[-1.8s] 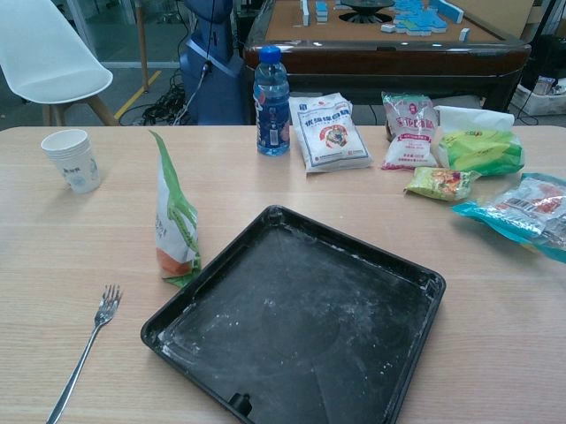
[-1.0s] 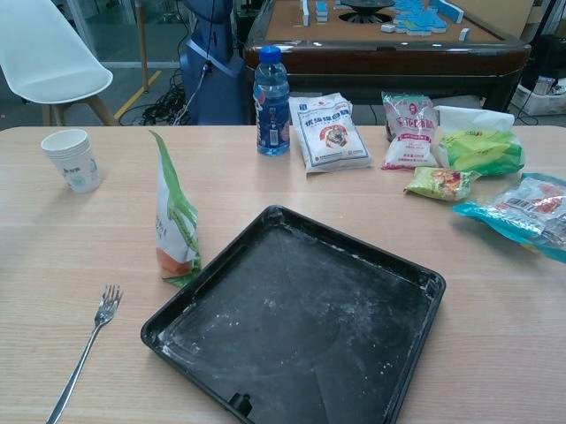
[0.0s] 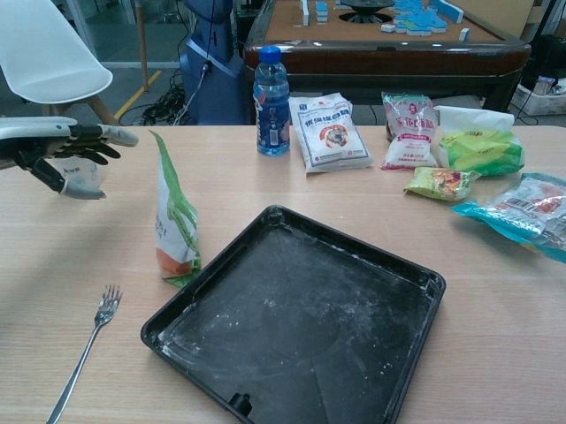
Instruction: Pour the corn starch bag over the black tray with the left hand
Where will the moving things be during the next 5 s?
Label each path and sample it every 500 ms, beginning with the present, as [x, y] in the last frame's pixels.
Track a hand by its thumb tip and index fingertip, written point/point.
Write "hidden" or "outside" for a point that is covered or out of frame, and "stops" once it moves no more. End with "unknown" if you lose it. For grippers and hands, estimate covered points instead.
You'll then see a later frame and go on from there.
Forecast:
green and white corn starch bag: [176, 217] [176, 217] [177, 219] [160, 235] [164, 243] [161, 246] [144, 246] [141, 254] [141, 255] [125, 264] [109, 255]
silver fork: [87, 351] [87, 351] [87, 351] [87, 351] [87, 351] [66, 373] [38, 401] stops
left robot hand: [103, 195]/[136, 141] [144, 204]/[176, 158] [155, 210]/[188, 180] [125, 227]/[163, 200] [135, 241]/[165, 211] [137, 242]/[162, 210] [118, 237]/[139, 203] [107, 250]/[128, 210] [110, 268]/[129, 220] [119, 281]/[130, 237] [107, 271]/[117, 235]

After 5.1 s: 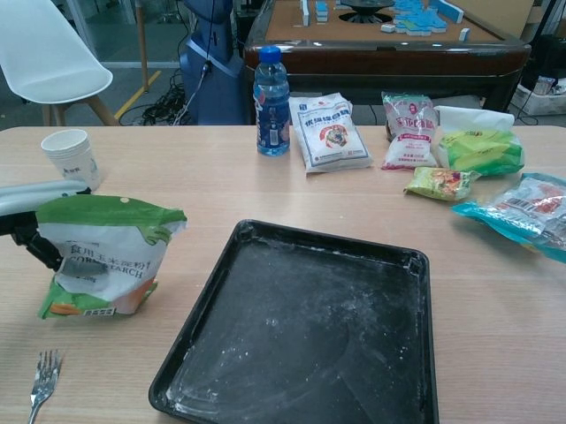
green and white corn starch bag: [107, 254] [87, 236] [119, 262] [121, 276] [149, 287] [152, 323] [168, 288] [173, 297] [174, 292] [169, 289] [164, 299]
left robot hand: [105, 269]/[115, 235] [93, 243]/[106, 212] [126, 268]/[146, 240] [125, 282]/[148, 263] [133, 287]/[161, 272] [137, 323]/[164, 309] [152, 290]/[179, 275] [158, 299]/[184, 285] [159, 295]/[185, 281] [153, 291]/[179, 279] [152, 303]/[178, 290]

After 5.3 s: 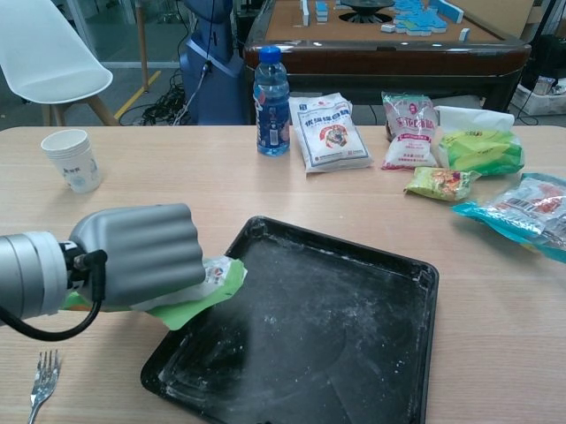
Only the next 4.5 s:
green and white corn starch bag: [164, 284] [157, 262] [157, 231] [163, 225] [170, 243] [167, 250] [159, 251] stops
left robot hand: [157, 293]/[183, 277] [168, 268]/[187, 248] [166, 228]/[174, 206] [170, 223]/[175, 201] [173, 244]/[180, 216] [158, 257]/[191, 202] [131, 262]/[177, 190] [90, 247]/[141, 175] outside outside

